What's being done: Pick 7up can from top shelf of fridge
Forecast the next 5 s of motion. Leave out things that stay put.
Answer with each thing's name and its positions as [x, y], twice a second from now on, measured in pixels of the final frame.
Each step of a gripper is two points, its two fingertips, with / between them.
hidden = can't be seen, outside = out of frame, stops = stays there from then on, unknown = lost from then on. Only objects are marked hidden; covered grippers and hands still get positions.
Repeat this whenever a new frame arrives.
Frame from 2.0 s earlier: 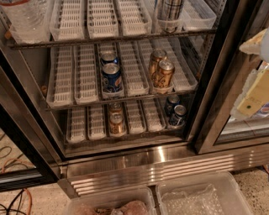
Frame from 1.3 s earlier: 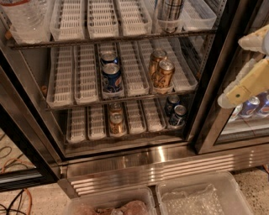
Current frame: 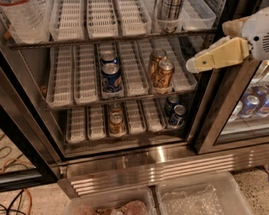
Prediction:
robot gripper with yellow fingers: [189, 66]/[224, 28] [185, 65]/[220, 27] [173, 58]/[210, 21] [160, 47]/[199, 14] [156, 40]/[195, 11] [154, 35]/[193, 10] [152, 34]/[190, 10] [149, 32]/[187, 10] [145, 29]/[182, 10] [147, 27]/[185, 11] [148, 26]/[185, 10]

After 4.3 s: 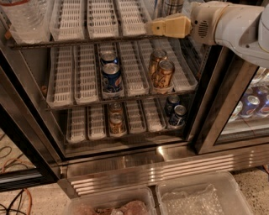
tall slim silver can: [171, 13] [171, 13] [171, 13] [171, 13] [171, 13] [170, 13] [170, 13] [169, 12] [167, 8] [169, 4] [176, 7]
robot gripper with yellow fingers: [147, 28]/[184, 11] [147, 26]/[185, 10] [148, 24]/[185, 9] [150, 21]/[184, 8] [152, 17]/[182, 6] [158, 13]/[177, 6] [157, 13]/[176, 7] [156, 13]/[175, 6] [154, 7]/[173, 3] [156, 2]/[176, 0] [163, 11]/[183, 2]

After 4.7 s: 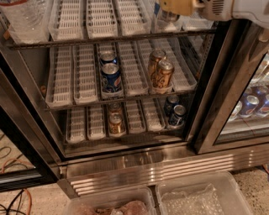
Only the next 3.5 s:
tall slim silver can: [171, 4] [178, 9] [174, 15] [168, 20] [166, 26] [159, 44] [149, 64] [141, 79]
robot gripper with yellow fingers: [159, 3]/[179, 0] [165, 15]/[185, 3] [161, 25]/[181, 10] [155, 31]/[175, 16] [153, 41]/[174, 24] [145, 62]/[166, 41] [135, 85]/[156, 61] [127, 100]/[148, 74]

